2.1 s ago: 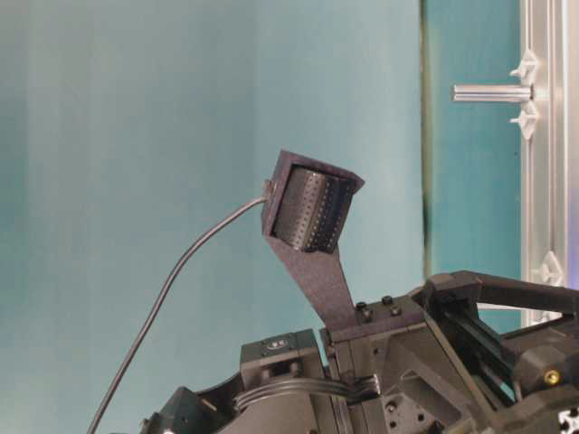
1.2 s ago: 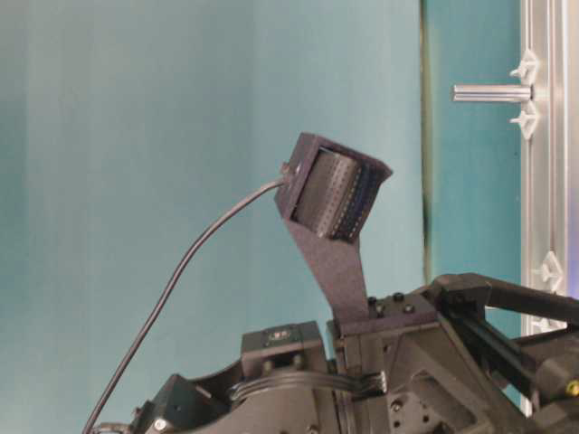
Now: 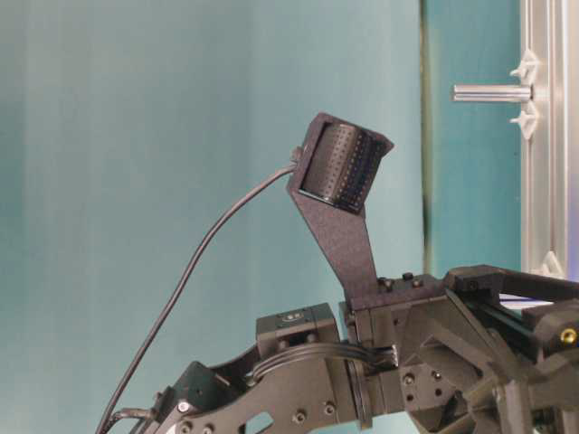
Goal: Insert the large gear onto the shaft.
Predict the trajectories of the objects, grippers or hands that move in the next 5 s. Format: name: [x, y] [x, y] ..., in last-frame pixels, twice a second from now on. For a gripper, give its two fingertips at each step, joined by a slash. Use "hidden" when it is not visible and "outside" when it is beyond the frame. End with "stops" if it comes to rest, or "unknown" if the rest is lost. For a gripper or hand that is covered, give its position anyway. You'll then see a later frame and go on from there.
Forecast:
large blue gear: hidden hidden [575, 300] [508, 254] [455, 171] [467, 95] [457, 86] stops
black robot gripper: outside outside [523, 303]/[577, 354] [447, 249]/[521, 290] [401, 169]/[451, 185] [426, 94]/[464, 98] [422, 86]/[452, 88] [421, 86]/[450, 88] [422, 81]/[454, 84] [425, 80]/[453, 82] [428, 80]/[450, 81]

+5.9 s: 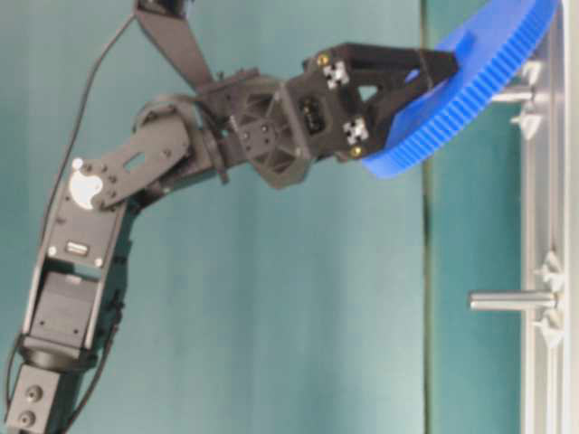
large blue gear: [465, 80] [460, 93] stops
black robot gripper: [439, 67]/[456, 63] [435, 92]/[455, 85] [434, 95]/[456, 85] [432, 95]/[455, 83] [430, 95]/[455, 81] [428, 90]/[453, 75] [423, 77]/[445, 61] [418, 70]/[437, 54] [414, 81]/[429, 70] [410, 93]/[421, 87] [419, 111]/[426, 110]

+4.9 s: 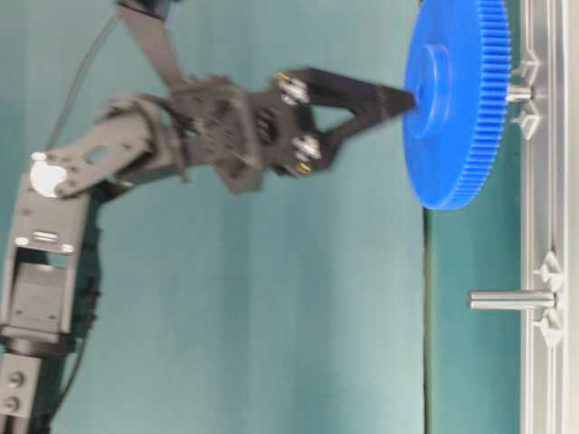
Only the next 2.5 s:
large blue gear: [456, 92] [504, 93] [518, 93] stops
black robot gripper: [407, 102]/[415, 100] [431, 110]/[439, 109] [411, 108]/[418, 106] [354, 130]/[361, 128] [247, 201]/[254, 198] [173, 258]/[178, 255]

